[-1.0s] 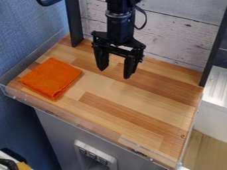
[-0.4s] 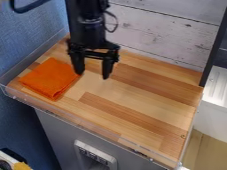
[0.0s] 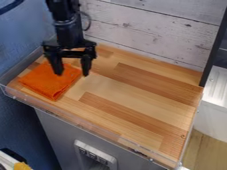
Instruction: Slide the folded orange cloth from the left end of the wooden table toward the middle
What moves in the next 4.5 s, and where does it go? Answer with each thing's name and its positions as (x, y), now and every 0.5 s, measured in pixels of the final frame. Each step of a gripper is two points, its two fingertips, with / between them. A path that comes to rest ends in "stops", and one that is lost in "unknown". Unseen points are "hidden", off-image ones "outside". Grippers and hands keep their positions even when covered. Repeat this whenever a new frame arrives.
folded orange cloth: (51, 78) (51, 78) (51, 78) (51, 78) (51, 78) (52, 78) (56, 77) (77, 75) (86, 74) (96, 76)
black robot gripper: (59, 75)/(85, 76) (43, 71)/(70, 69) (35, 66)/(58, 64) (38, 65)/(49, 64) (43, 73)/(47, 73) (45, 85)/(50, 84) (51, 86)/(56, 85) (72, 83)/(77, 84) (81, 82)/(85, 83) (88, 81)/(96, 83)

